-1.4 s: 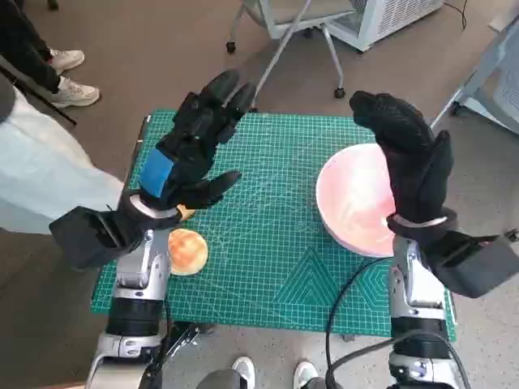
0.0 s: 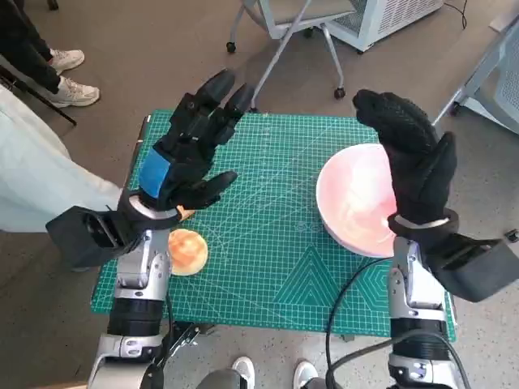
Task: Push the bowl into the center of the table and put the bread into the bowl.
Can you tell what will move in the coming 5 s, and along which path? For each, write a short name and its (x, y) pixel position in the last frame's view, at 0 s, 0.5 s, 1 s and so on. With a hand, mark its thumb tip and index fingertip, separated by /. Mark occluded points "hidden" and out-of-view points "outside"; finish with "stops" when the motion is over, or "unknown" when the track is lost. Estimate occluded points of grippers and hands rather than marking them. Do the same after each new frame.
pink bowl: (378, 200) (378, 200) (378, 200) (378, 200) (352, 196) (324, 193) (296, 193) (281, 194) stops
left robot hand: (235, 174)/(250, 86) (233, 174)/(245, 87) (231, 174)/(241, 88) (230, 174)/(237, 89) (222, 175)/(228, 88) (210, 180)/(216, 92) (201, 182)/(203, 97) (202, 181)/(201, 96) (211, 183)/(210, 98) (221, 180)/(224, 92) (227, 182)/(235, 81)
right robot hand: (449, 135)/(360, 93) (472, 152)/(400, 118) (495, 169)/(440, 143) (517, 186)/(479, 168) (468, 170)/(432, 156) (430, 152)/(394, 142) (404, 138)/(366, 130) (399, 127)/(357, 116) (421, 112)/(371, 91) (431, 118)/(361, 86) (430, 136)/(342, 100)

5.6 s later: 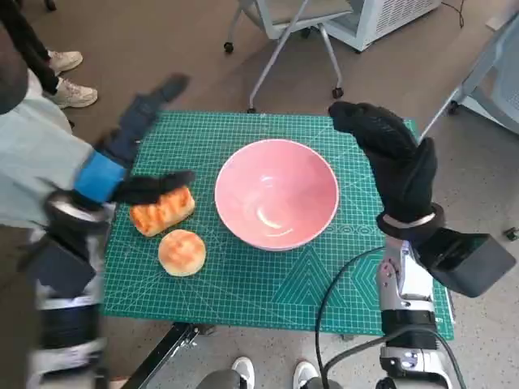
long striped bread: (165, 209) (165, 209) (165, 209) (165, 209) (165, 209) (165, 209) (165, 210) (167, 207) (176, 189) (188, 173) (217, 165)
left robot hand: (193, 176)/(186, 79) (137, 175)/(131, 101) (146, 199)/(151, 135) (160, 206)/(162, 150) (165, 210)/(170, 161) (170, 215)/(178, 172) (170, 216)/(180, 176) (171, 214)/(182, 175) (177, 200)/(192, 156) (187, 187)/(207, 140) (216, 179)/(242, 132)

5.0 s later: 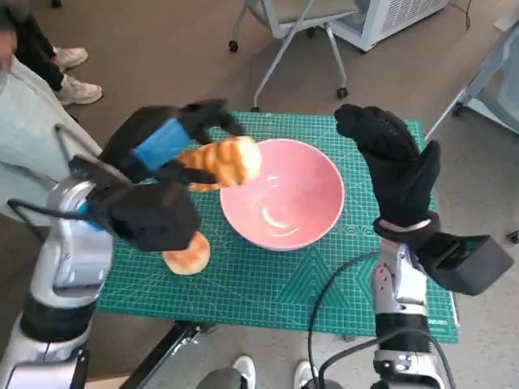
long striped bread: (217, 165) (262, 165) (280, 173) (286, 195) stops
left robot hand: (216, 179)/(242, 132) (255, 178)/(289, 135) (268, 183)/(307, 149) (265, 193)/(308, 142) (246, 206)/(286, 142) (198, 220)/(234, 150) (169, 243)/(199, 172) (167, 261)/(199, 192) (175, 272)/(208, 208) (180, 278)/(212, 224) (178, 275)/(208, 230)
right robot hand: (435, 143)/(342, 108) (439, 148)/(348, 113) (443, 152)/(353, 115) (445, 154)/(355, 117) (445, 154)/(356, 117) (441, 153)/(352, 118) (436, 153)/(348, 118) (435, 153)/(347, 119) (436, 151)/(347, 119) stops

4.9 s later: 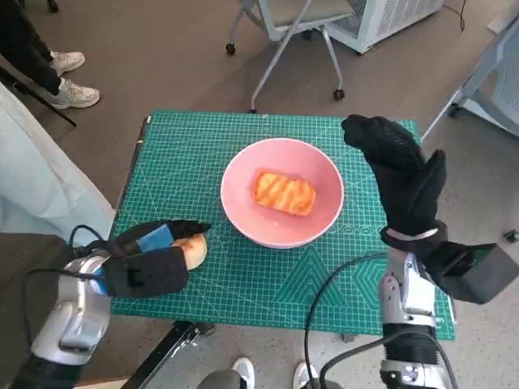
round bread bun: (184, 252) (174, 259) (181, 224) (235, 187) (279, 173) (287, 185) (275, 215) (267, 219) (277, 218) stops
left robot hand: (180, 274)/(210, 227) (172, 280)/(202, 244) (180, 249)/(207, 207) (229, 211)/(264, 173) (272, 194)/(310, 160) (280, 206)/(319, 169) (282, 211)/(322, 163) (272, 202)/(303, 134) (251, 179)/(262, 86) (220, 154)/(216, 49) (218, 160)/(225, 55)
right robot hand: (440, 152)/(349, 118) (440, 151)/(349, 118) (439, 152)/(349, 120) (437, 154)/(348, 121) (444, 151)/(353, 118) (447, 153)/(357, 119) (447, 154)/(357, 121) (448, 153)/(358, 119) (453, 141)/(358, 107) (459, 113)/(357, 77) (462, 102)/(358, 65)

